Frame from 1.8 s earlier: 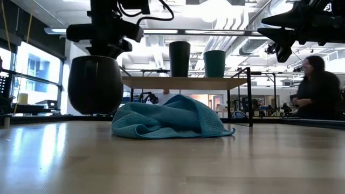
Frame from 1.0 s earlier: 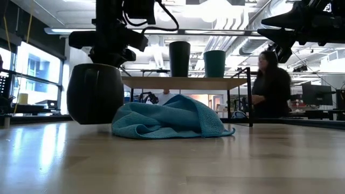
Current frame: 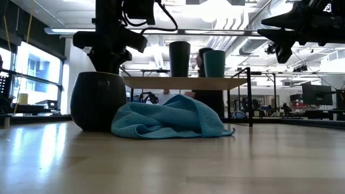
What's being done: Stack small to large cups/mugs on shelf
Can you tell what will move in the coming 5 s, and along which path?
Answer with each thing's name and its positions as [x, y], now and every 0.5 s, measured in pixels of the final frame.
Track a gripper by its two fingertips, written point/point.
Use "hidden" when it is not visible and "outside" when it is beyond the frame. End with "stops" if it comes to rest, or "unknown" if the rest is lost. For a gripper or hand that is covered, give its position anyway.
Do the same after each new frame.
rounded black mug: [98, 102] [98, 102] [98, 102] [98, 102] [99, 96] [99, 91] [113, 59] [125, 36] [127, 38] [131, 32] [141, 23]
robot's left gripper: [109, 88]/[107, 88] [100, 93]/[99, 94] [97, 93]/[97, 94] [98, 93]/[98, 94] [99, 93]/[99, 93] [102, 84]/[102, 84] [116, 60]/[116, 60] [126, 40]/[126, 40] [128, 39]/[128, 39] [132, 37]/[132, 37] [140, 20]/[140, 20]

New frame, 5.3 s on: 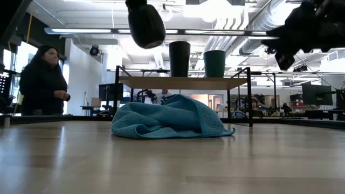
rounded black mug: [147, 26] [143, 38] [142, 46] [143, 52] [144, 58] [145, 59] stops
robot's left gripper: [145, 28]/[145, 28] [142, 40]/[142, 40] [141, 45]/[141, 45] [143, 50]/[143, 50] [144, 53]/[144, 53] [145, 55]/[145, 55] [146, 57]/[146, 57] stops
robot's right gripper: [266, 33]/[261, 40] [268, 53]/[265, 60] [268, 50]/[264, 56] [269, 53]/[265, 59] [270, 54]/[266, 60] [270, 55]/[266, 61] stops

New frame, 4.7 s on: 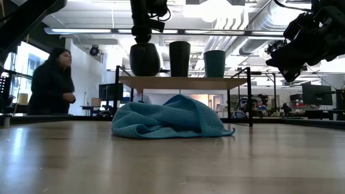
robot's left gripper: [145, 57]/[145, 57] [146, 59]/[146, 59] [146, 59]/[146, 59] [146, 59]/[146, 59] [146, 60]/[146, 60] [147, 63]/[147, 63] [148, 64]/[147, 64] [148, 63]/[148, 64] [149, 56]/[148, 57] [147, 41]/[147, 41] [151, 40]/[151, 38]
robot's right gripper: [270, 57]/[266, 63] [271, 56]/[267, 63] [276, 54]/[271, 61] [277, 54]/[272, 60] [277, 54]/[272, 60] [277, 54]/[272, 61] [277, 53]/[272, 60] [277, 53]/[272, 60] [278, 54]/[272, 61] [277, 53]/[272, 60] [276, 52]/[272, 59]

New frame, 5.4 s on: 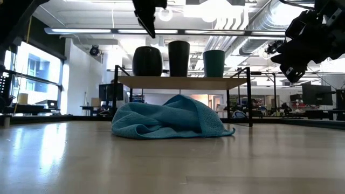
robot's left gripper: [153, 38]/[153, 36] [157, 34]/[157, 33] [156, 40]/[153, 40] [160, 41]/[158, 40] [168, 30]/[166, 27] outside outside outside outside outside [98, 6]/outside
robot's right gripper: [276, 52]/[272, 59] [277, 51]/[273, 58] [278, 52]/[273, 59] [278, 52]/[273, 60] [279, 52]/[273, 59] [279, 52]/[274, 59] [283, 36]/[276, 44] [281, 14]/[273, 21] outside outside outside

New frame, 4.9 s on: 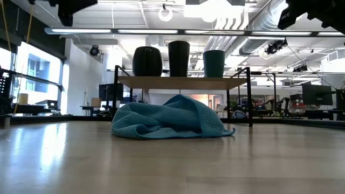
robot's left gripper: outside [95, 15]/[93, 4] [87, 23]/[84, 12] [86, 35]/[83, 25] [86, 34]/[84, 22] [77, 17]/[67, 5] [81, 22]/[71, 11] [76, 16]/[63, 6] [78, 16]/[65, 6] [78, 16]/[65, 6] [79, 26]/[67, 16]
robot's right gripper: outside outside outside outside outside/[272, 7] outside outside outside outside outside outside

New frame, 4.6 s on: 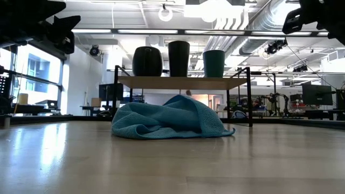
robot's left gripper: [79, 17]/[66, 7] [79, 30]/[67, 19] [72, 27]/[57, 15] stops
robot's right gripper: outside outside outside outside/[301, 2] [311, 15]/[298, 22] [320, 16]/[305, 23] [320, 16]/[305, 22] [285, 39]/[278, 43] stops

